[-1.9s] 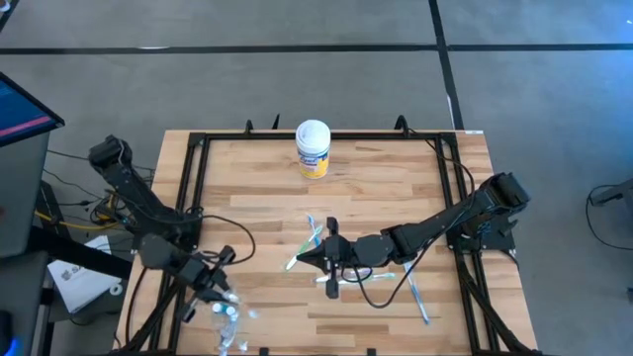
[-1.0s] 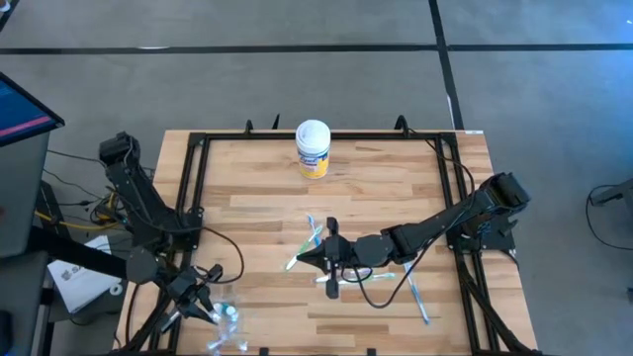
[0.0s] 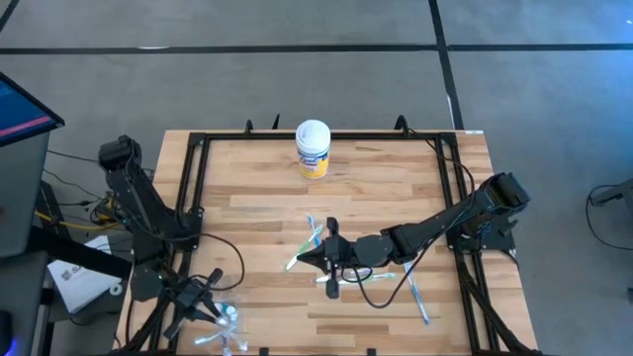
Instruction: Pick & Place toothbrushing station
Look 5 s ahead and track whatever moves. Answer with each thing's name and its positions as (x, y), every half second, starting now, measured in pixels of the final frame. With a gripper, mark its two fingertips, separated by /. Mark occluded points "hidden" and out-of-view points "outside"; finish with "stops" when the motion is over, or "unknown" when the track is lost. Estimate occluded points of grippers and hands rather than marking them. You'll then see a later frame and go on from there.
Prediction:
robot's left gripper: (224, 324)/(224, 324) (229, 327)/(229, 327) (231, 328)/(231, 328) (234, 322)/(233, 323) (234, 322)/(232, 324) (235, 320)/(231, 328) (235, 321)/(226, 334) (237, 305)/(228, 321) (258, 265)/(255, 280) (266, 251)/(265, 265) (266, 251)/(265, 265)
robot's right gripper: (297, 259)/(297, 259) (297, 258)/(297, 258) (297, 258)/(297, 258) (297, 258)/(297, 258) (298, 259)/(298, 259) (299, 263)/(299, 258) (303, 264)/(303, 259) (317, 266)/(317, 261) (360, 276)/(361, 271) (391, 288)/(393, 284) (407, 287)/(410, 284)

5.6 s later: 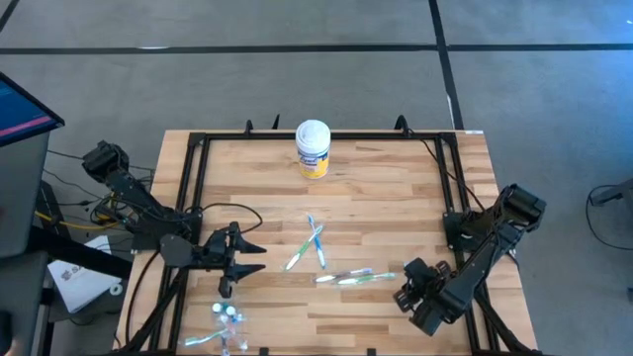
blue and white toothbrush: (416, 294) (416, 294) (416, 294) (415, 293) (406, 290) (379, 279) (338, 262) (323, 251) (319, 245) (318, 241) (316, 237)
robot's left gripper: (266, 251)/(265, 265) (266, 251)/(265, 265) (266, 251)/(265, 265) (266, 251)/(265, 265) (266, 251)/(265, 265) (268, 247)/(268, 261) (271, 238)/(272, 252) (275, 229)/(276, 242) (289, 224)/(288, 235) (299, 227)/(298, 238) (311, 222)/(311, 233)
robot's right gripper: (407, 285)/(417, 278) (405, 284)/(415, 278) (407, 283)/(413, 279) (410, 281)/(410, 281) (398, 278)/(398, 278) (365, 267)/(365, 267) (326, 253)/(326, 253) (312, 243)/(312, 243) (309, 236)/(309, 236) (307, 231)/(307, 231) (307, 229)/(307, 229)

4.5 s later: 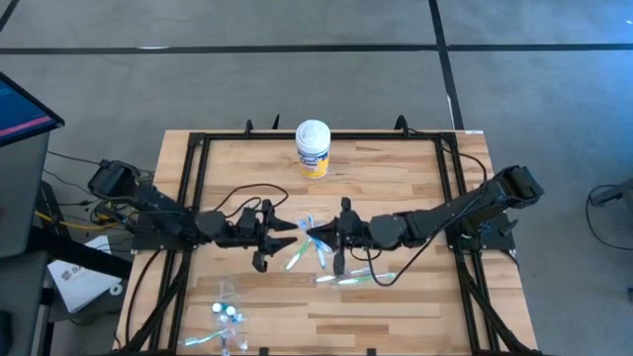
blue and white toothbrush: (318, 241) (316, 237) (316, 237) (316, 239) (312, 243) (295, 253) (272, 266) (248, 280) (228, 289) (218, 290) (218, 289)
robot's left gripper: (299, 227)/(298, 238) (311, 222)/(311, 233) (311, 230)/(311, 232) (311, 232)/(311, 233) (309, 238)/(309, 238) (299, 245)/(299, 245) (277, 259)/(276, 259) (256, 280)/(256, 280) (228, 289)/(228, 289) (214, 288)/(214, 288) (211, 288)/(210, 289)
robot's right gripper: (307, 231)/(307, 231) (307, 229)/(307, 229) (307, 229)/(307, 229) (307, 229)/(307, 229) (307, 234)/(307, 234) (306, 241)/(307, 233) (308, 248)/(310, 234) stops

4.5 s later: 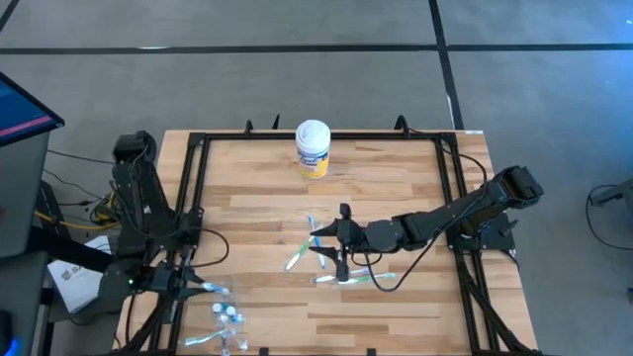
blue and white toothbrush: (218, 290) (218, 289) (219, 288) (221, 287) (223, 286) (223, 285) (225, 281) (228, 276) stops
robot's left gripper: (214, 288)/(214, 288) (211, 288)/(210, 289) (215, 285)/(215, 286) (220, 281)/(219, 283) (220, 281)/(219, 284) (221, 279)/(219, 284) (224, 271)/(220, 282) (234, 257)/(233, 267) (235, 262)/(234, 272) (234, 255)/(232, 265) (241, 241)/(239, 250)
robot's right gripper: (309, 248)/(310, 236) (309, 248)/(310, 236) (309, 248)/(310, 236) (309, 248)/(310, 236) (309, 248)/(310, 236) (309, 248)/(310, 236) (310, 248)/(312, 236) (322, 255)/(323, 244) (343, 259)/(345, 249) (363, 274)/(364, 264) (381, 278)/(382, 268)

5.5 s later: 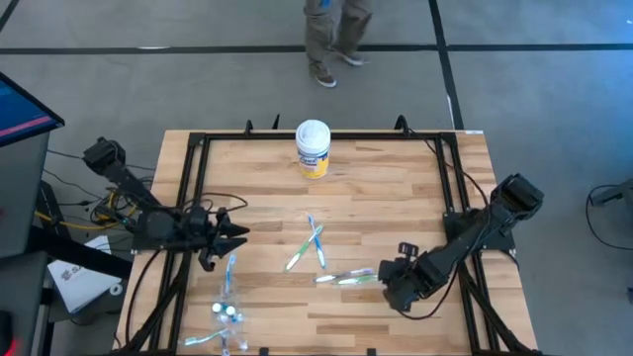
green and white toothbrush: (366, 279) (365, 279) (364, 279) (363, 280) (362, 280) (360, 280) (358, 283) (350, 286) (331, 274) (323, 270) (323, 267)
robot's left gripper: (250, 231)/(247, 239) (263, 229)/(261, 238) (267, 232)/(266, 241) (267, 233)/(266, 242) (267, 233)/(266, 242) (267, 233)/(266, 242) (267, 237)/(265, 247) (267, 238)/(265, 246) (274, 233)/(271, 241) (308, 239)/(306, 245) (327, 244)/(326, 249)
robot's right gripper: (391, 283)/(393, 274) (396, 284)/(397, 276) (396, 280)/(396, 279) (396, 280)/(397, 275) (392, 278)/(394, 268) (389, 277)/(390, 270) (391, 271)/(392, 271) (377, 259)/(377, 259) (354, 243)/(354, 243) (342, 237)/(342, 237) (342, 234)/(342, 234)

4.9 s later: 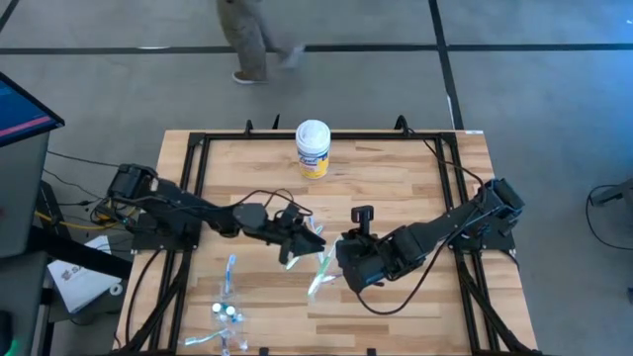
green and white toothbrush: (323, 268) (323, 262) (318, 262) (317, 261) (316, 264) (305, 273) (275, 279) (247, 284) (234, 287) (228, 289) (224, 292)
robot's left gripper: (326, 243)/(324, 249) (328, 245)/(327, 250) (328, 246)/(327, 251) (328, 245)/(328, 246) (326, 252)/(326, 252) (321, 266)/(320, 267) (285, 266)/(284, 267) (250, 279)/(250, 279) (240, 284)/(239, 284) (231, 284)/(230, 285) (230, 285)/(229, 286)
robot's right gripper: (342, 234)/(342, 234) (341, 229)/(341, 229) (332, 228)/(332, 228) (331, 228)/(331, 228) (335, 235)/(335, 230) (343, 241)/(343, 230) stops

